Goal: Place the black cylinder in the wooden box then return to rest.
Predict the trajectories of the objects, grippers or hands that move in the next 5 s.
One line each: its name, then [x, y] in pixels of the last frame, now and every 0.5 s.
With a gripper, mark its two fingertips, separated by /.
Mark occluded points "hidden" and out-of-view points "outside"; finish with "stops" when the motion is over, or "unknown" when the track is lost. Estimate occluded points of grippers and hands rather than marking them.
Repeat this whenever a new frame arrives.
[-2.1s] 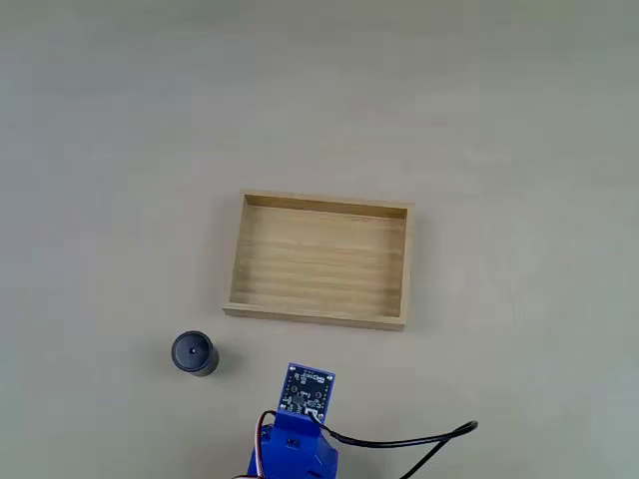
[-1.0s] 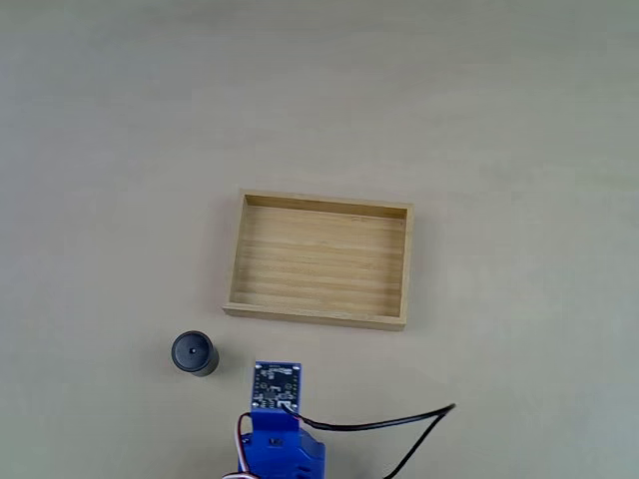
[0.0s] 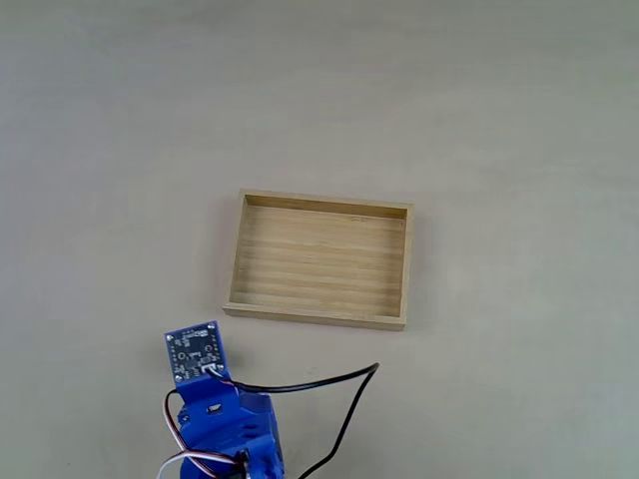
blue robot gripper: [216, 394]/[232, 390] [202, 376]/[242, 365] [197, 367]/[246, 354] [195, 364]/[246, 350] [189, 367]/[239, 351] [189, 366]/[240, 350] [191, 362]/[242, 347] [190, 360]/[240, 345] [180, 359]/[230, 343] [179, 358]/[218, 345] [178, 355]/[215, 343]

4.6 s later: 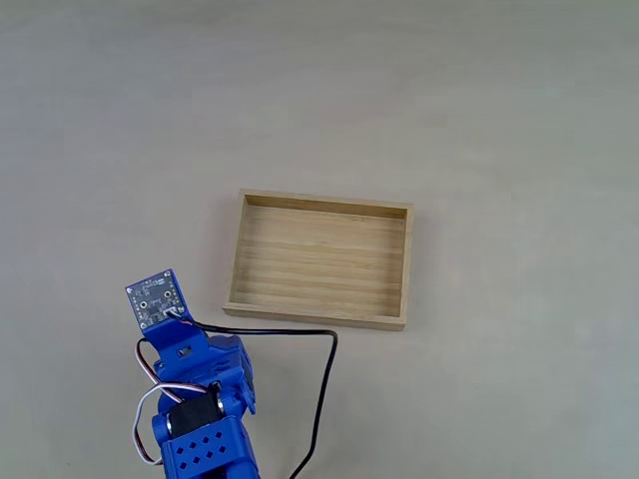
blue robot gripper: [179, 357]/[216, 345] [178, 355]/[215, 343] [177, 352]/[214, 340] [187, 332]/[225, 323] [239, 279]/[279, 276] [265, 264]/[304, 263] [291, 249]/[330, 249] [299, 246]/[337, 247] [294, 252]/[332, 252] stops

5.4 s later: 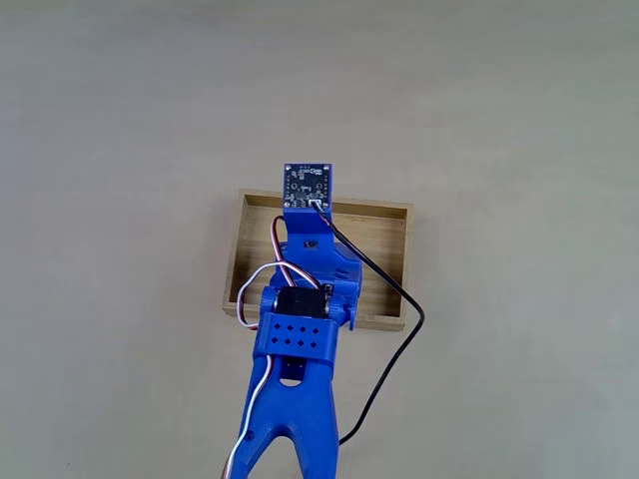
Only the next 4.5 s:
blue robot gripper: [295, 255]/[342, 255] [290, 259]/[355, 255] [285, 279]/[337, 275] [280, 298]/[319, 295] [293, 326]/[319, 324] [310, 354]/[324, 355] [306, 395]/[316, 397] [299, 415]/[308, 417] [298, 420]/[307, 422] [298, 421]/[307, 423]

